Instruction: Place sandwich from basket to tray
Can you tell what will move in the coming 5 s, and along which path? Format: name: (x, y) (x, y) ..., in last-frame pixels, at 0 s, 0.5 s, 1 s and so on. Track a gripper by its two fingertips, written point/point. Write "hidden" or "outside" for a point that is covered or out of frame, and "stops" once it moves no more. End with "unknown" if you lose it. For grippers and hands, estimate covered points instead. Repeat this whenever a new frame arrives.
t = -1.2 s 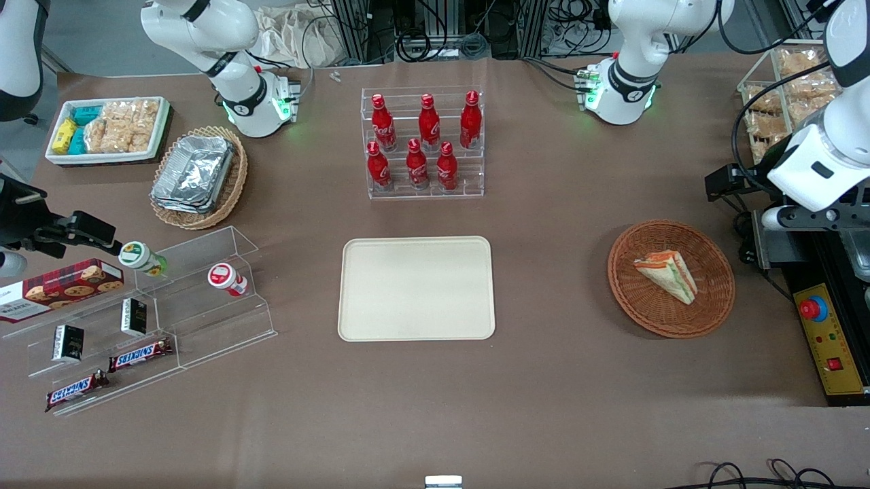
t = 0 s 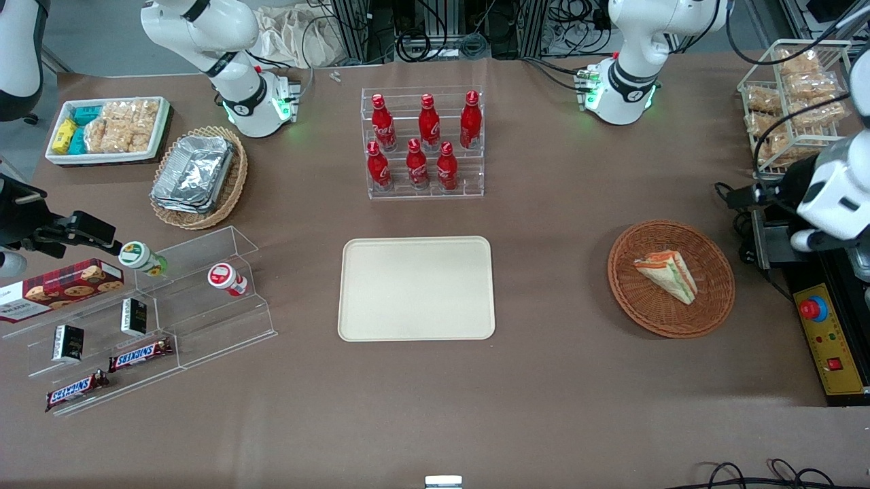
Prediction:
wrapped triangular sandwich: (669, 274) (669, 274) (669, 274) (671, 265) (674, 255) (641, 241) (572, 224) hidden (474, 268) stops
gripper: (729, 206)/(780, 197) (694, 252)/(729, 229) (667, 277)/(693, 252) (665, 279)/(690, 254) (668, 273)/(679, 263) (664, 224)/(672, 220) (560, 208)/(569, 208) (480, 240)/(487, 239) (471, 261)/(479, 261) (460, 267)/(493, 266) (500, 256)/(544, 248)

